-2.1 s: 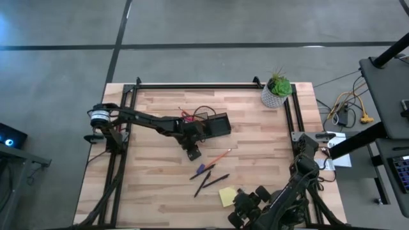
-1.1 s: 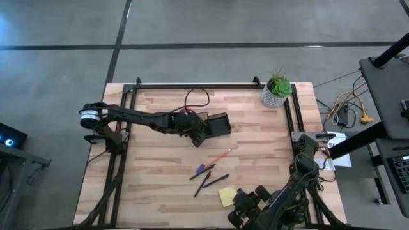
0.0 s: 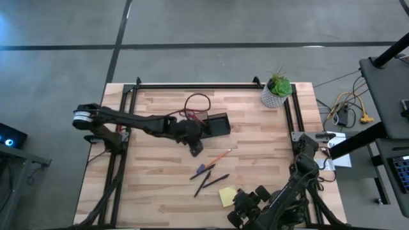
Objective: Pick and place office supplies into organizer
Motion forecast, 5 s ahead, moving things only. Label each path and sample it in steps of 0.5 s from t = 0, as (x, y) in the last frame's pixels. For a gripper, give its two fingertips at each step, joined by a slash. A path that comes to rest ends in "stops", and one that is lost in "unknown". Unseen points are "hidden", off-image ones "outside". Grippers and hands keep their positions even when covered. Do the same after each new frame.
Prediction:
robot's left gripper: (200, 139)/(202, 143) (193, 165)/(195, 169) (197, 165)/(199, 169) (200, 166)/(203, 169) (199, 167)/(202, 171) (199, 167)/(202, 171) (199, 168)/(201, 170) (203, 152)/(204, 154) (197, 127)/(198, 129) (199, 129)/(199, 131) (197, 129)/(200, 133)

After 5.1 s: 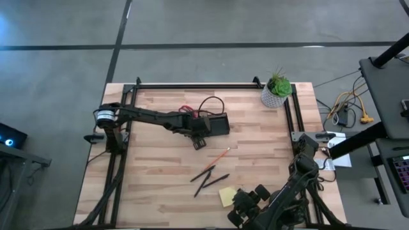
robot's left gripper: (198, 129)/(201, 134) (207, 137)/(210, 143) (204, 162)/(206, 167) (200, 170)/(202, 176) (199, 174)/(202, 179) (205, 169)/(208, 174) (203, 162)/(205, 167) (199, 169)/(201, 172) (199, 166)/(199, 166) (198, 170)/(198, 170) (202, 172)/(202, 172)
robot's right gripper: (240, 198)/(244, 193) (239, 198)/(244, 193) (240, 197)/(244, 193) (240, 199)/(245, 195) (240, 199)/(245, 195) (240, 202)/(245, 197) (241, 203)/(246, 199) (242, 202)/(247, 198) (242, 193)/(248, 191) (249, 170)/(256, 169) (247, 171)/(253, 170)

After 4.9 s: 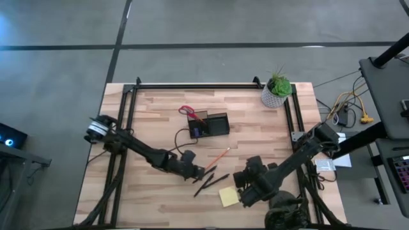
robot's right gripper: (247, 171)/(253, 170) (247, 171)/(253, 169) (248, 170)/(253, 169) (248, 170)/(254, 168) (248, 170)/(254, 168) (248, 170)/(254, 168) (245, 167)/(250, 164) (234, 163)/(238, 158) (233, 159)/(237, 154) (233, 158)/(237, 154) (235, 154)/(239, 150)

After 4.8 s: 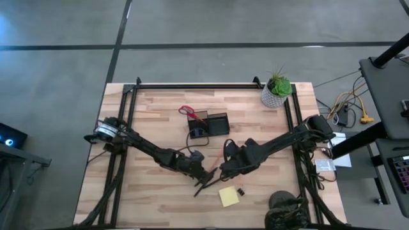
orange pencil: (217, 160) (219, 158) (219, 158) (217, 163) (214, 168) (213, 171) (213, 171) (213, 171) (213, 171) (212, 171) hidden
robot's left gripper: (207, 173)/(207, 173) (208, 173)/(208, 173) (209, 174)/(209, 174) (208, 172)/(208, 172) (206, 171)/(206, 171) (206, 171)/(206, 171) (208, 171)/(208, 171) (208, 171)/(208, 171) (208, 174)/(208, 174) (201, 170)/(201, 170) (187, 157)/(187, 157)
robot's right gripper: (233, 158)/(238, 154) (237, 149)/(241, 145) (237, 149)/(241, 145) (230, 152)/(234, 147) (227, 164)/(230, 159) (221, 177)/(222, 170) (219, 177)/(222, 168) (220, 178)/(222, 169) (221, 176)/(221, 173) (223, 167)/(223, 167) (232, 134)/(232, 133)

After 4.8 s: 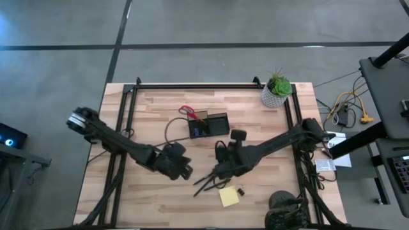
robot's left gripper: (191, 160)/(191, 160) (183, 153)/(183, 153) (180, 158)/(180, 158) (180, 158)/(180, 158) (179, 158)/(179, 158) (179, 158)/(179, 158) (179, 158)/(179, 158) (178, 167)/(178, 167) (191, 179)/(193, 185) (198, 179)/(200, 185) (200, 179)/(202, 185)
robot's right gripper: (229, 146)/(229, 145) (229, 121)/(229, 120) (230, 105)/(229, 104) (227, 101)/(226, 100) (220, 99)/(219, 99) (215, 106)/(214, 106) (210, 108)/(206, 106) (218, 122)/(218, 115) (228, 164)/(232, 157) (238, 171)/(243, 164) (238, 170)/(244, 164)

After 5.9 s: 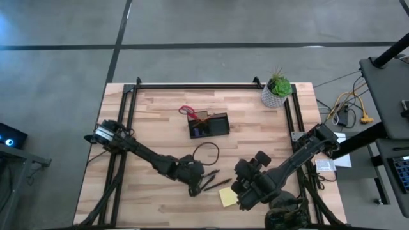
black pen: (206, 176) (207, 165) (205, 141) (203, 113) (204, 113) (203, 116) (197, 123) stops
robot's left gripper: (198, 178)/(199, 180) (199, 175)/(199, 175) (200, 141)/(200, 141) (199, 114)/(199, 114) (201, 115)/(201, 116) (195, 117)/(197, 119) (196, 124)/(197, 126) (192, 167)/(193, 170) (198, 183)/(200, 190) (198, 187)/(201, 193) (198, 188)/(198, 188)

